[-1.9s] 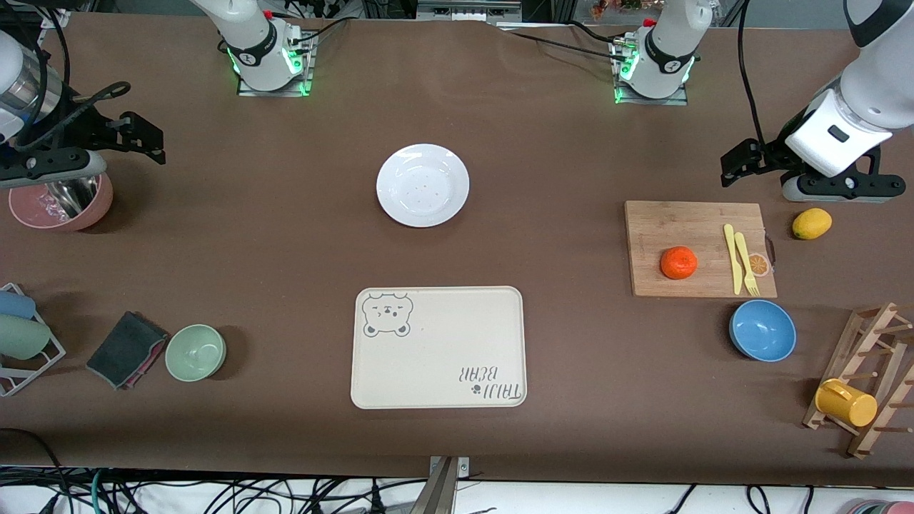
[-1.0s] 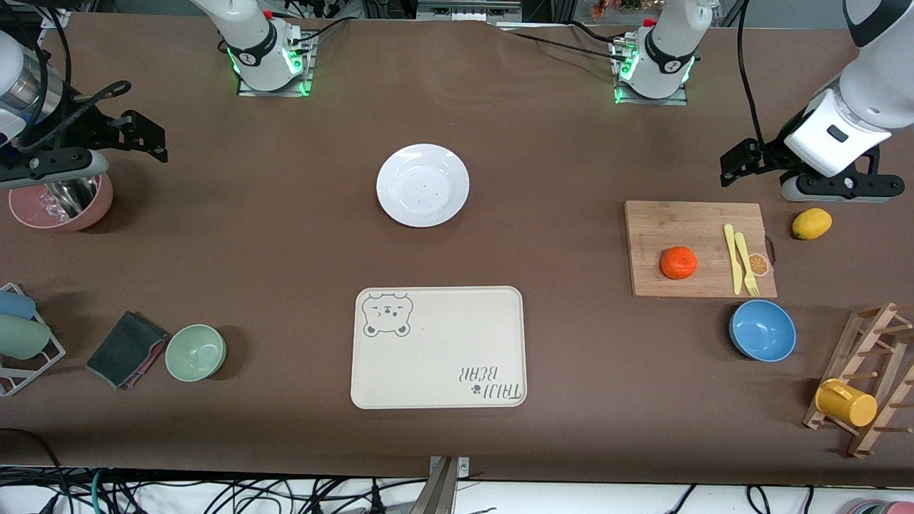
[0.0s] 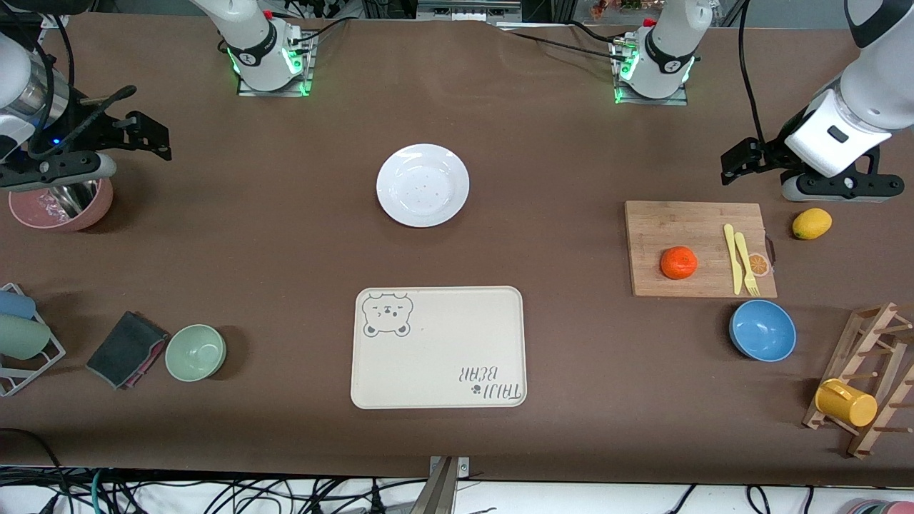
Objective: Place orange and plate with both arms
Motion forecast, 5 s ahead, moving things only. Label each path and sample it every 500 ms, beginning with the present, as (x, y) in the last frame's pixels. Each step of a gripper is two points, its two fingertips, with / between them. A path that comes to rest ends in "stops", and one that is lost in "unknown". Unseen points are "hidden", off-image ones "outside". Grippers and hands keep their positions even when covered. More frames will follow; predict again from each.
orange: (678, 263) (678, 263) (678, 263) (678, 263) (678, 263) (678, 263) (678, 263) (678, 263) (644, 254) (610, 245) (522, 224)
robot's left gripper: (725, 179)/(780, 180) (725, 179)/(780, 180) (725, 179)/(779, 180) (710, 187)/(762, 189) (690, 230)/(735, 230) (668, 258)/(709, 262) (671, 261)/(709, 270) (667, 260)/(704, 268) (669, 262)/(697, 269) (624, 259)/(654, 263) (510, 227)/(539, 224)
robot's right gripper: (110, 165)/(167, 156) (118, 166)/(174, 156) (126, 165)/(183, 153) (127, 163)/(183, 151) (128, 162)/(184, 149) (132, 161)/(188, 148) (131, 161)/(187, 148) (129, 161)/(185, 149) (118, 162)/(174, 151) stops

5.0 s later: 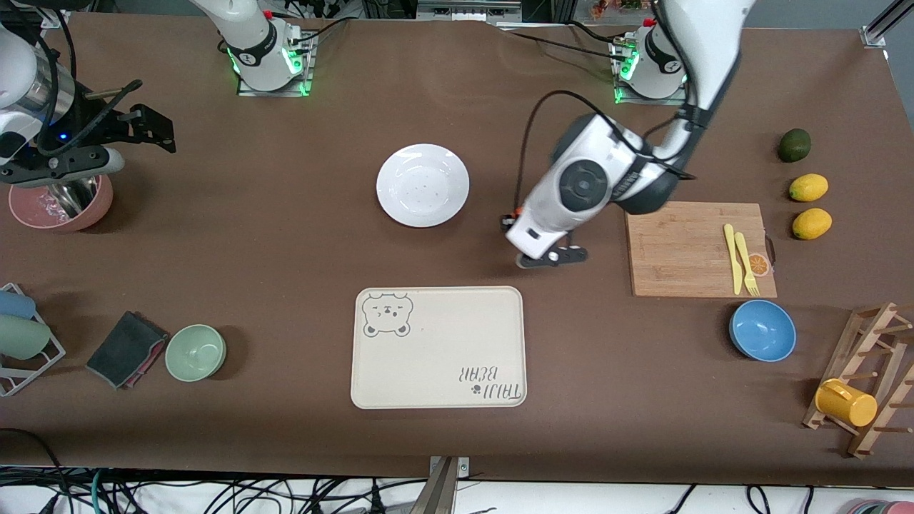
orange: (521, 224) hidden hidden hidden (421, 176) stops
robot's left gripper: (509, 227)/(539, 224) (431, 197)/(458, 191) (412, 184)/(438, 178) (405, 186)/(440, 178) (458, 206)/(500, 199) (550, 234)/(598, 236) (677, 216)/(735, 218) (741, 206)/(799, 207) (732, 182)/(789, 184) stops
robot's right gripper: (114, 158)/(171, 148) (115, 158)/(171, 147) (115, 157)/(171, 147) (115, 157)/(171, 146) (118, 157)/(174, 146) (152, 157)/(207, 144) (206, 170)/(253, 154) (287, 177)/(323, 161) (333, 184)/(360, 167) (359, 184)/(382, 170) (370, 186)/(391, 173)

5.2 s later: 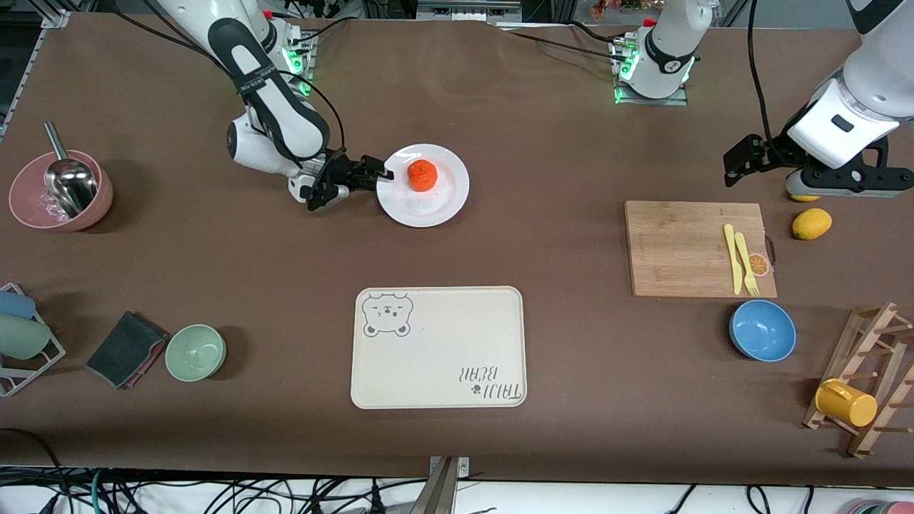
orange: (421, 176) (421, 176) (421, 176) (433, 198) (446, 221) (458, 248) (453, 305) (451, 328) (458, 331) stops
white plate: (423, 186) (423, 186) (423, 186) (433, 210) (445, 237) (455, 266) (449, 324) (446, 345) stops
robot's right gripper: (375, 185)/(392, 175) (384, 184)/(395, 177) (389, 183)/(394, 180) (393, 184)/(394, 183) (406, 208)/(407, 207) (422, 255)/(423, 255) (413, 317)/(415, 317) (412, 330)/(414, 330) (401, 330)/(413, 332) (366, 297)/(392, 293) (250, 220)/(292, 206)

